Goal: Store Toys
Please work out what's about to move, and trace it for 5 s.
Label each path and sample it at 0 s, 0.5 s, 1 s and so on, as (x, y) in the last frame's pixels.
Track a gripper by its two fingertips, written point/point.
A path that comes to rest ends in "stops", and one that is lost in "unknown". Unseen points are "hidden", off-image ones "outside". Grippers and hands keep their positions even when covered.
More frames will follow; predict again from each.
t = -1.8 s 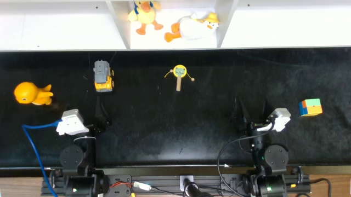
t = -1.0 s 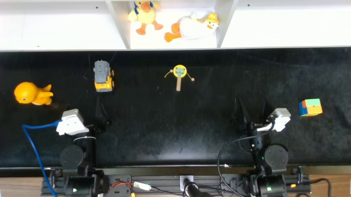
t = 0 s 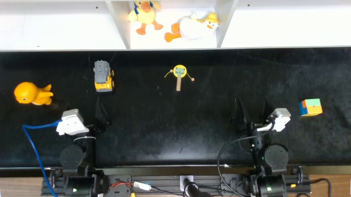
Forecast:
orange rubber duck: (33, 94) (33, 94) (33, 94) (33, 94) (33, 94) (33, 94) (33, 94) (33, 94) (32, 93) (30, 92) (27, 82)
robot's left gripper: (70, 105)/(97, 98) (70, 105)/(97, 98) (63, 104)/(92, 98) (19, 107)/(53, 88) (12, 122)/(43, 100) outside/(12, 104) outside/(24, 91) (12, 101)/(40, 92) (12, 103)/(40, 96) (18, 96)/(37, 92) (19, 88)/(27, 86)

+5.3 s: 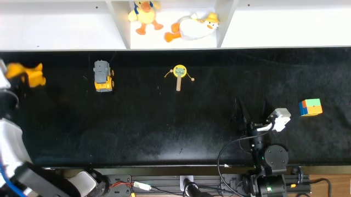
orange rubber duck: (25, 75) (29, 35) (32, 28) (37, 26) (37, 25) (36, 24) stops
robot's left gripper: (17, 76)/(25, 73) (19, 38)/(27, 36) (25, 31)/(32, 29) (29, 29)/(36, 26) (22, 27)/(42, 21) (19, 26)/(45, 18) (19, 28)/(46, 19) (19, 37)/(48, 29) (30, 48)/(62, 43) (81, 63)/(110, 62) (88, 77)/(114, 73)

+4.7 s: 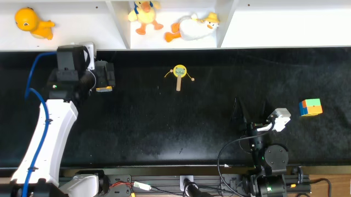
yellow and grey toy truck: (103, 76) (103, 76) (103, 76) (103, 76) (103, 76) (99, 70) (92, 56) (86, 41) (86, 35) (88, 34) (90, 33)
robot's left gripper: (85, 73)/(112, 70) (90, 79)/(115, 74) (91, 77)/(115, 73) (95, 77)/(111, 74) (96, 76)/(110, 73) (94, 76)/(109, 73) (81, 50)/(98, 47) (74, 38)/(91, 35) (79, 33)/(95, 31) (79, 30)/(95, 28) (82, 30)/(98, 29)

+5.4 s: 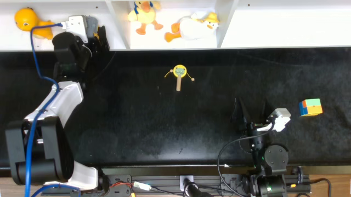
robot's left gripper: (76, 31)/(103, 28) (73, 33)/(101, 31) (56, 63)/(90, 61) (50, 91)/(86, 87) (59, 104)/(92, 101) (75, 103)/(103, 100) (81, 103)/(107, 99) stops

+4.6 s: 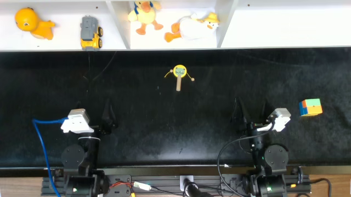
yellow rattle drum: (179, 76) (179, 76) (179, 76) (179, 76) (179, 76) (179, 76) (179, 76) (179, 76) (181, 80) (198, 75) (224, 61)
robot's right gripper: (238, 98)/(261, 99) (238, 98)/(261, 99) (233, 98)/(259, 96) (214, 70)/(245, 59) (169, 79)/(197, 69) (165, 82)/(190, 79) (165, 83)/(187, 81) (174, 83)/(178, 83) (178, 89)/(178, 89) (209, 94)/(209, 94) (248, 83)/(248, 83)

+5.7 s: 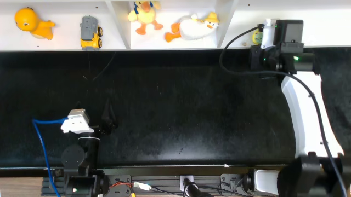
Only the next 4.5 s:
yellow rattle drum: (259, 42) (254, 33) (252, 25) stops
robot's right gripper: (257, 53)/(257, 53) (253, 42)/(253, 42) (249, 34)/(249, 34) (235, 36)/(260, 34) (253, 57)/(279, 70) (302, 97)/(311, 127) (315, 96)/(323, 124) (307, 98)/(316, 123) (306, 96)/(314, 118) (305, 98)/(310, 109)

